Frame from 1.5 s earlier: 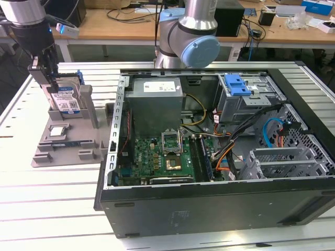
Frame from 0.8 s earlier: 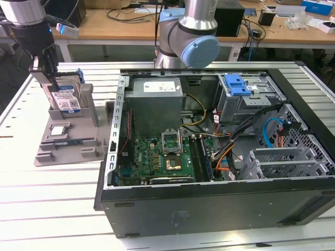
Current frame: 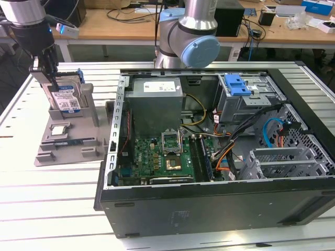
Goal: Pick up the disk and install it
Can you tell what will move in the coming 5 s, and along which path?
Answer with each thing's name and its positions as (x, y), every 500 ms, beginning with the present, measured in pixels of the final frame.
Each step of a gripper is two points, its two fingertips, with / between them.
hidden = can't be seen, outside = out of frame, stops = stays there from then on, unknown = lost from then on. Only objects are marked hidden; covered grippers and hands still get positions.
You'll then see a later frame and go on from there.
hard drive in blue caddy: (65, 96) (64, 92) (62, 89) (61, 86) (60, 83) (59, 81) (57, 77) (56, 73) (55, 70) (53, 66) (52, 62)
gripper: (57, 86)/(55, 92) (56, 83)/(54, 89) (54, 80)/(52, 86) (53, 76)/(51, 82) (51, 73)/(49, 79) (50, 70)/(48, 76) (49, 66)/(46, 72) (47, 62)/(45, 68) (46, 59)/(43, 64) (44, 54)/(41, 60) (42, 49)/(39, 55)

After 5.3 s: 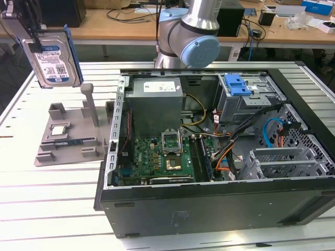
hard drive in blue caddy: (51, 59) (49, 54) (47, 48) (45, 43) (43, 37) (41, 32) (39, 27) (37, 21) (35, 15) (32, 9) (31, 4)
gripper: (41, 47)/(38, 52) (39, 42)/(36, 47) (36, 35)/(33, 40) (34, 30)/(31, 35) (32, 24)/(28, 30) (29, 18)/(25, 23) (27, 12)/(23, 17) (24, 4)/(20, 9) outside/(17, 3) outside outside

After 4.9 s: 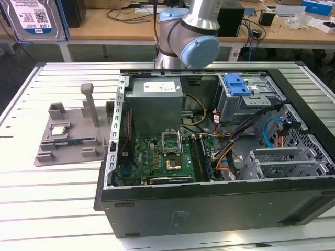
hard drive in blue caddy: (31, 5) (31, 3) (34, 1) (43, 1) (55, 1) (71, 1) (84, 1) (97, 1) (113, 1) (127, 1) (135, 2)

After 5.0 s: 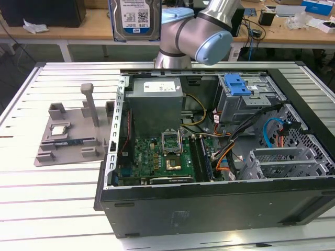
hard drive in blue caddy: (135, 2) (137, 4) (138, 6) (139, 7) (140, 8) (142, 9) (143, 10) (145, 12) (147, 13) (149, 14) (151, 16)
gripper: outside outside outside outside outside outside outside outside outside/(141, 1) outside/(143, 2) outside/(144, 3)

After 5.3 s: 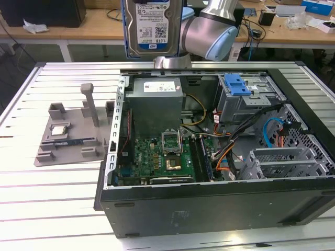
hard drive in blue caddy: (152, 17) (155, 18) (157, 20) (160, 21) (162, 22) (164, 24) (167, 25) (169, 27) (171, 30) (173, 33) (174, 37)
gripper: outside/(146, 4) (147, 1)/(149, 6) (149, 2)/(151, 7) (151, 3)/(153, 9) (153, 4)/(155, 10) (156, 6)/(158, 11) (158, 7)/(160, 13) (161, 9)/(163, 15) (162, 11)/(165, 18) (164, 15)/(167, 21) (165, 18)/(168, 26)

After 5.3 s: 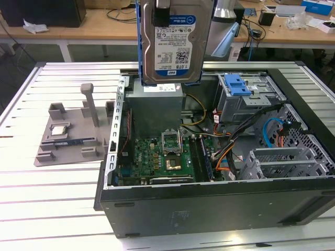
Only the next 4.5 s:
hard drive in blue caddy: (175, 39) (177, 42) (178, 44) (179, 47) (180, 50) (182, 53) (184, 56) (186, 60) (188, 63) (190, 66)
gripper: (166, 20)/(169, 28) (167, 23)/(170, 31) (168, 26)/(171, 34) (169, 28)/(172, 36) (170, 31)/(174, 40) (172, 34)/(176, 43) (174, 38)/(178, 47) (175, 40)/(179, 50) (177, 43)/(181, 54) (178, 46)/(183, 57)

